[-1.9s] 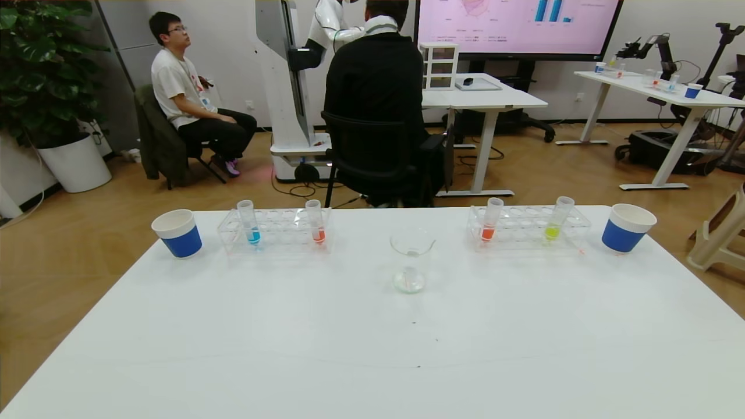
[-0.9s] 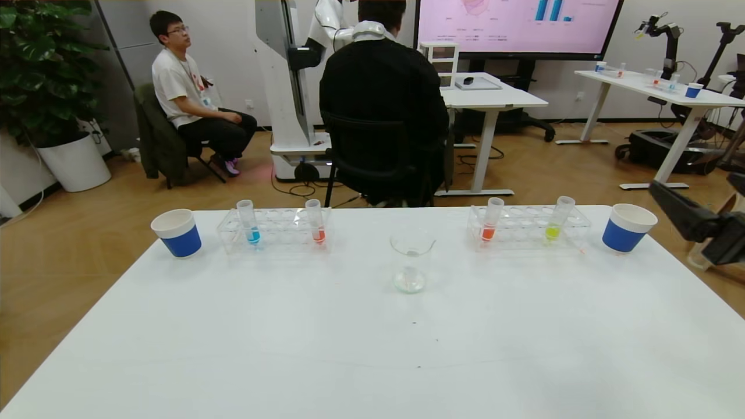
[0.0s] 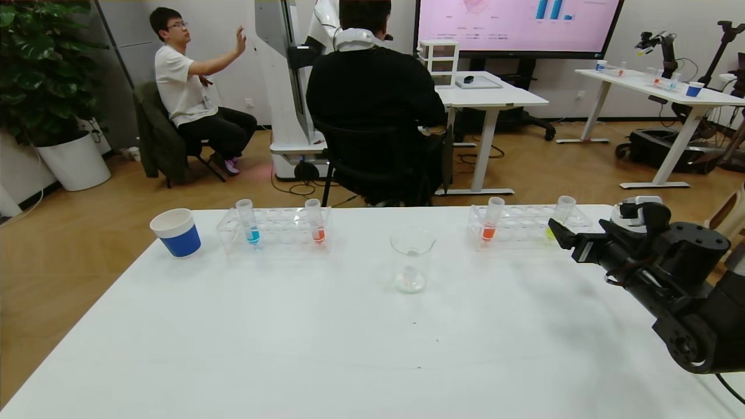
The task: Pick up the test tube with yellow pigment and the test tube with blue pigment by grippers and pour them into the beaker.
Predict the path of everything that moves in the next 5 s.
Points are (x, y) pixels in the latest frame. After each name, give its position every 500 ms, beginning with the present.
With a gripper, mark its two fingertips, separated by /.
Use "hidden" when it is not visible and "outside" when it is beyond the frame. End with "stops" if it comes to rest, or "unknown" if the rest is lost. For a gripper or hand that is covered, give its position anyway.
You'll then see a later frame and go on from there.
test tube with yellow pigment: (559, 220) (559, 220) (559, 220) (559, 218) (559, 215) (565, 196) (559, 188) (517, 166) (463, 161) (436, 166) (429, 176)
right gripper: (549, 220)/(601, 220) (543, 207)/(592, 207) (530, 203)/(577, 203) (540, 200)/(576, 202) (551, 198)/(574, 201) (556, 177)/(582, 182) (551, 170)/(576, 173) (507, 148)/(533, 149) (449, 150)/(475, 143) (421, 163)/(443, 150) (415, 178)/(431, 160)

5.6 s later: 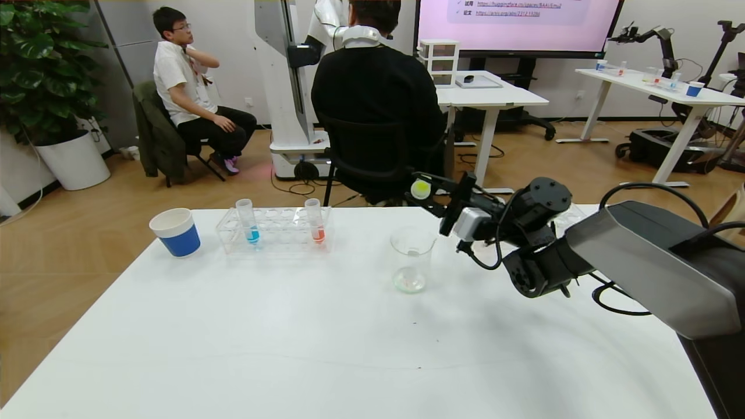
test tube with yellow pigment: (421, 187) (421, 187) (421, 198) (423, 198) (424, 199) (424, 195) (424, 191) (424, 184) (437, 162) (469, 154) (497, 190)
right gripper: (407, 196)/(416, 173) (408, 199)/(412, 177) (405, 208)/(411, 191) (408, 211)/(412, 193) (409, 213)/(413, 196) (409, 209)/(412, 194) (409, 206)/(411, 191) (408, 196)/(414, 179) (419, 163)/(436, 145) (455, 141)/(480, 133) (485, 172)/(513, 171)

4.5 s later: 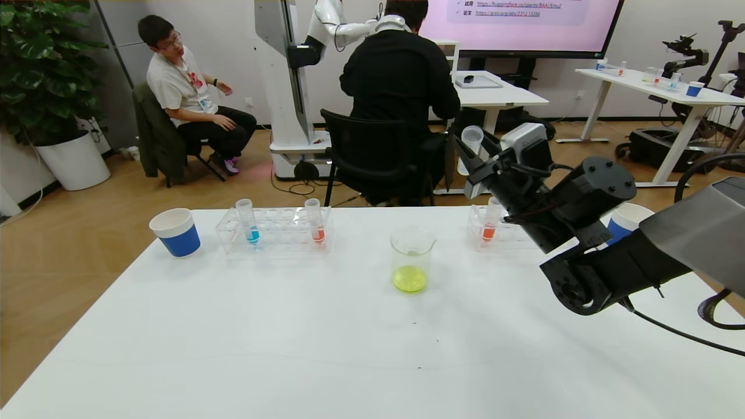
test tube with yellow pigment: (468, 151) (493, 191) (545, 179) (639, 172) (668, 178) (652, 194) (637, 210) (626, 224) stops
right gripper: (453, 139)/(478, 130) (482, 174)/(510, 172) (534, 157)/(563, 157) (630, 151)/(659, 152) (661, 158)/(689, 161) (646, 173)/(673, 175) (631, 189)/(656, 190) (618, 186)/(664, 187) (590, 166)/(641, 163) (540, 133)/(596, 128) (610, 89)/(659, 83)

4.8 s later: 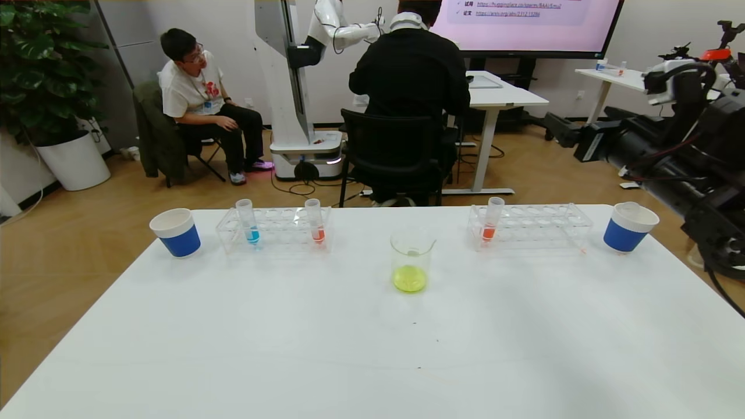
left gripper: outside outside outside outside outside outside outside outside (55, 232)/(91, 236) (151, 182)/(219, 185) (193, 213)/(249, 213)
right gripper: (545, 115)/(608, 108) (708, 49)/(736, 45) outside outside outside outside outside outside outside outside outside

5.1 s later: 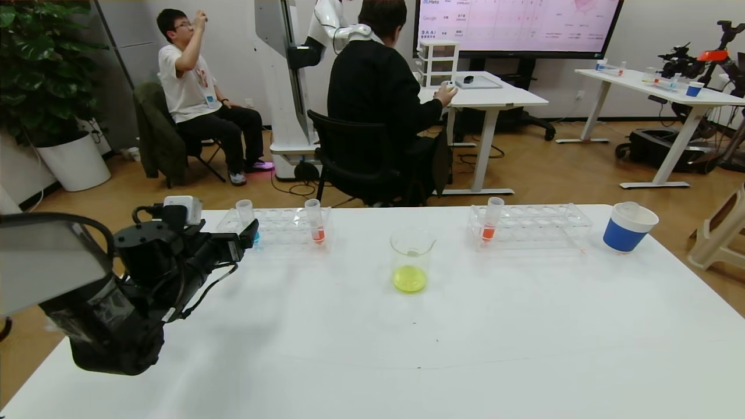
test tube with blue pigment: (249, 223) (249, 223) (249, 223) (248, 223) (245, 220) (241, 210) (238, 197) (280, 171) (325, 164) (366, 175) (390, 186)
left gripper: (204, 221)/(257, 220) (212, 213)/(262, 210) (221, 208)/(268, 207) (225, 210)/(262, 207) (232, 208)/(251, 205) (227, 198)/(248, 194) (223, 184)/(245, 181) (266, 156)/(291, 160) (313, 148)/(337, 159) (357, 162)/(379, 178) (391, 173)/(398, 195)

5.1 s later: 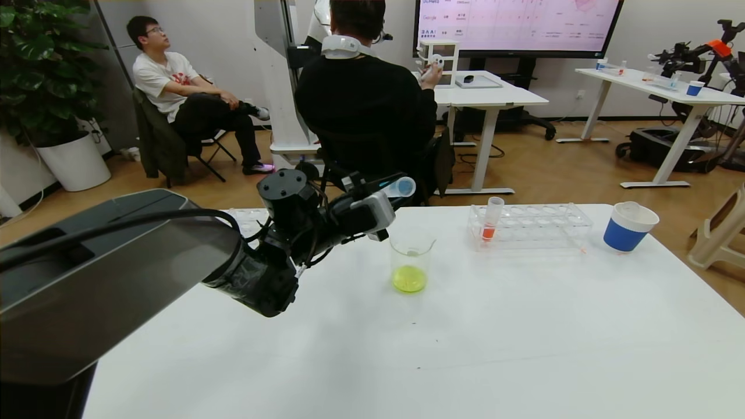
test tube with blue pigment: (395, 189) (398, 192) (399, 195) (400, 200) (398, 202) (396, 202) (396, 202) (396, 200) (381, 172) hidden hidden
left gripper: (399, 176)/(400, 199) (407, 183)/(405, 207) (410, 189)/(406, 212) (411, 195)/(407, 216) (410, 199)/(405, 218) (409, 202)/(403, 220) (410, 205)/(403, 220) (410, 201)/(403, 218) (381, 161)/(388, 181) (347, 157)/(369, 163) (314, 148)/(338, 149)

